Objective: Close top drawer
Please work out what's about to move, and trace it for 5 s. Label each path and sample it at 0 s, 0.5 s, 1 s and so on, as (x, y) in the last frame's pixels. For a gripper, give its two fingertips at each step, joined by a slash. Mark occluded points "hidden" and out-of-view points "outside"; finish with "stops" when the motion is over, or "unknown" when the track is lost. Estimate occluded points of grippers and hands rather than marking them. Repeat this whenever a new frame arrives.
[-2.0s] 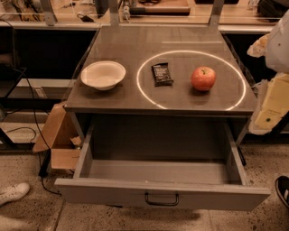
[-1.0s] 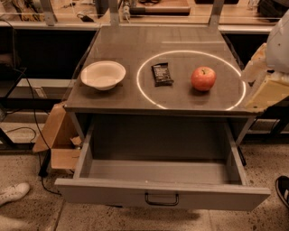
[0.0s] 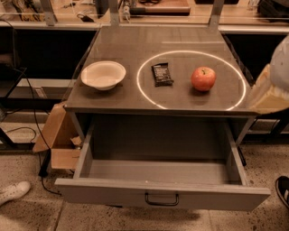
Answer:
robot gripper with yellow fingers: (248, 107)/(248, 97) (255, 125)/(256, 115) (257, 137)/(258, 128) (263, 152)/(265, 143) (268, 181)/(269, 171) (269, 202)/(268, 192) (267, 206)/(266, 197) (247, 213)/(247, 204) (221, 218)/(223, 210) (220, 219)/(222, 211) (217, 222)/(219, 213)

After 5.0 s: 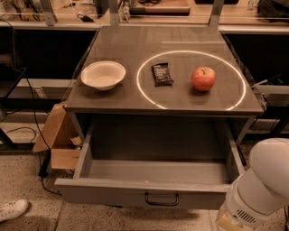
gray drawer with black handle: (162, 162) (162, 162) (162, 161) (162, 159) (161, 152) (161, 146) (161, 141) stops
robot gripper with yellow fingers: (217, 222)/(219, 213) (203, 214)/(206, 206) (190, 205)/(193, 199) (188, 202)/(191, 196) (177, 191)/(181, 185) (169, 181)/(172, 176) (167, 176)/(170, 171) (182, 181)/(185, 175) (200, 188)/(203, 182) (177, 173)/(180, 167) (169, 168)/(173, 162)

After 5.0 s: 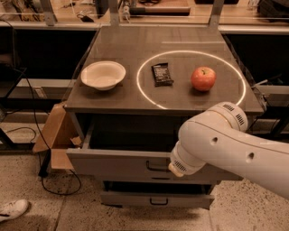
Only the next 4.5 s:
gray drawer with black handle: (161, 141) (161, 141) (161, 140) (161, 134) (161, 130) (161, 127) stops
robot gripper with yellow fingers: (169, 168)/(173, 162) (179, 174)/(182, 168) (176, 172)/(179, 167) (168, 163)/(171, 158) (166, 161)/(170, 156) (163, 159)/(166, 154) (158, 156)/(161, 151) (158, 156)/(161, 151) (158, 156)/(161, 151) (175, 167)/(177, 162)

